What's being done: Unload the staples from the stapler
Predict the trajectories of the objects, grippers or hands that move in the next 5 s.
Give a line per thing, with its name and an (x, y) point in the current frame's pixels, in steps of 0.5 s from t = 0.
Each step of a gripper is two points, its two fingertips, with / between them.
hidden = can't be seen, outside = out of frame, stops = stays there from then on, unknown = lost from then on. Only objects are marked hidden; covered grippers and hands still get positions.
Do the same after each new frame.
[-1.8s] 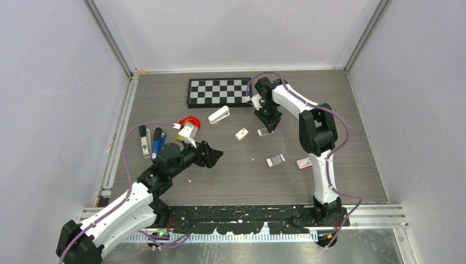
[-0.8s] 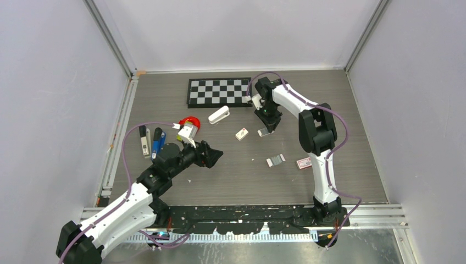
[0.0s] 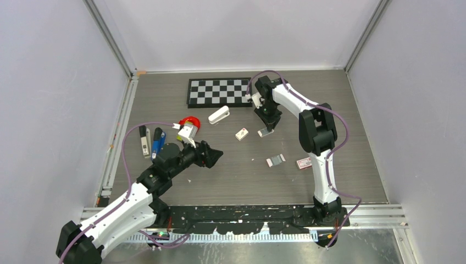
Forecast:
robot's left gripper: (210, 146)/(222, 151) (210, 146)/(222, 151) (209, 146)/(222, 151) (209, 146)/(222, 151) (209, 146)/(222, 151) (209, 146)/(222, 151) (209, 146)/(221, 151) (208, 145)/(222, 151) (209, 148)/(224, 154) (220, 144)/(235, 148) (233, 129)/(248, 136)

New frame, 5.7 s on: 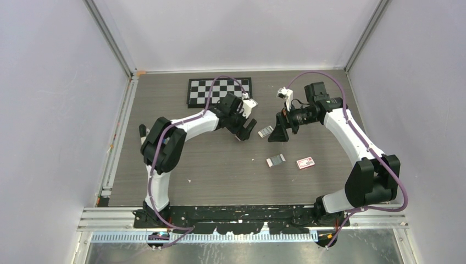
small white staple box: (242, 134) (239, 141) (237, 149) (236, 152) (235, 155) (234, 157) (234, 157) (234, 157) (236, 154) (234, 154) (219, 166)
robot's left gripper: (237, 127)/(249, 137) (240, 132)/(247, 139) (237, 144)/(240, 148) (228, 152)/(234, 163) (220, 156)/(230, 160) (228, 160)/(231, 160) (226, 157)/(229, 156) (227, 156)/(229, 156) (230, 156)/(231, 155) (215, 145)/(230, 145) (210, 159)/(225, 160)
robot's right gripper: (269, 139)/(275, 129) (269, 140)/(276, 129) (269, 140)/(276, 129) (269, 140)/(275, 130) (269, 140)/(275, 130) (269, 140)/(276, 130) (269, 140)/(276, 130) (269, 140)/(275, 130) (269, 141)/(275, 130) (265, 157)/(268, 141) (264, 161)/(265, 144)

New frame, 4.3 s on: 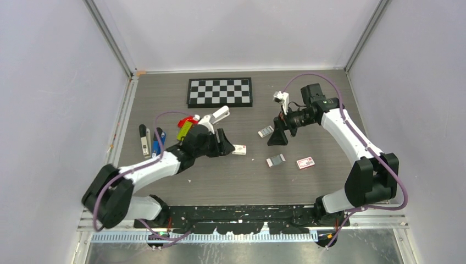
small white staple box: (239, 150) (224, 162) (218, 171) (218, 171) (218, 171) (219, 168) (220, 166) (220, 166) (222, 165) (229, 162) (229, 163)
robot's left gripper: (223, 149)/(234, 148) (208, 154)/(224, 154) (210, 153)/(224, 154) (212, 164)/(215, 164) (214, 174)/(215, 174) (218, 168)/(219, 168) (218, 160)/(219, 160) (212, 176)/(212, 176) (217, 167)/(217, 167) (232, 154)/(232, 154) (222, 145)/(229, 146)
robot's right gripper: (268, 144)/(274, 132) (265, 161)/(266, 144) (261, 163)/(260, 145) (260, 165)/(259, 147) (260, 166)/(259, 148) (260, 166)/(259, 148) (261, 167)/(259, 149) (260, 169)/(258, 151) (260, 169)/(258, 151) (260, 169)/(258, 150) (263, 177)/(254, 158)

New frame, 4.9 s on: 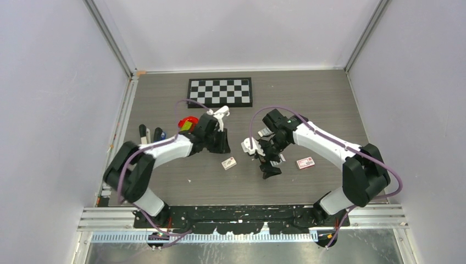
small white staple box: (229, 163) (229, 163) (229, 163) hidden hidden hidden (232, 163) hidden hidden hidden (250, 152)
robot's left gripper: (226, 150)/(230, 150) (194, 142)/(212, 146) (175, 149)/(194, 148) (169, 151)/(187, 149) (169, 152)/(186, 149) (169, 152)/(186, 150) (174, 154)/(192, 152) (184, 154)/(201, 152) (188, 153)/(205, 153) stops
robot's right gripper: (264, 177)/(255, 158) (256, 169)/(245, 151) (242, 165)/(229, 150) (234, 171)/(226, 155) (233, 170)/(227, 158) (232, 169)/(229, 161) (238, 164)/(236, 158) (253, 156)/(252, 148) stops

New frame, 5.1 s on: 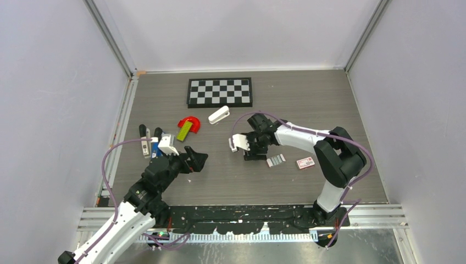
small tray of grey staples: hidden (266, 132) (266, 132) (266, 132) (266, 132) hidden hidden (262, 132) hidden hidden (223, 159)
robot's left gripper: (190, 154)/(207, 154) (205, 152)/(221, 155) (229, 134)/(243, 143) (252, 125)/(265, 139) (259, 125)/(270, 137) (262, 127)/(269, 136) (265, 129)/(269, 134) (260, 131)/(263, 135) (240, 132)/(244, 136) (226, 140)/(230, 144) (220, 155)/(224, 158)
robot's right gripper: (255, 159)/(253, 145) (259, 145)/(261, 128) (268, 128)/(276, 122) (276, 121)/(284, 119) (277, 120)/(285, 119) (278, 120)/(285, 119) (280, 119)/(287, 118) (280, 119)/(287, 118) (280, 119)/(287, 118) (276, 122)/(283, 120) (270, 137)/(275, 128)

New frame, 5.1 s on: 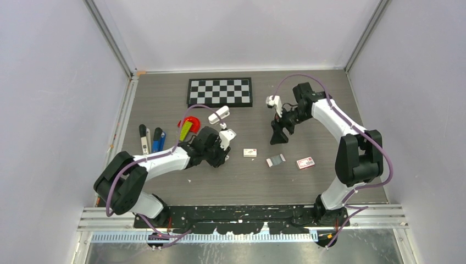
robot's left gripper: (220, 157)/(224, 161) (224, 156)/(230, 163) (215, 144)/(230, 156) (203, 160)/(216, 160) (203, 169)/(215, 164) (205, 167)/(217, 163) (205, 166)/(221, 167) (208, 157)/(223, 165) (214, 157)/(226, 165) (220, 161)/(227, 168) (221, 159)/(226, 164)
robot's right gripper: (271, 143)/(273, 130) (268, 155)/(262, 138) (262, 154)/(255, 137) (254, 156)/(249, 140) stops

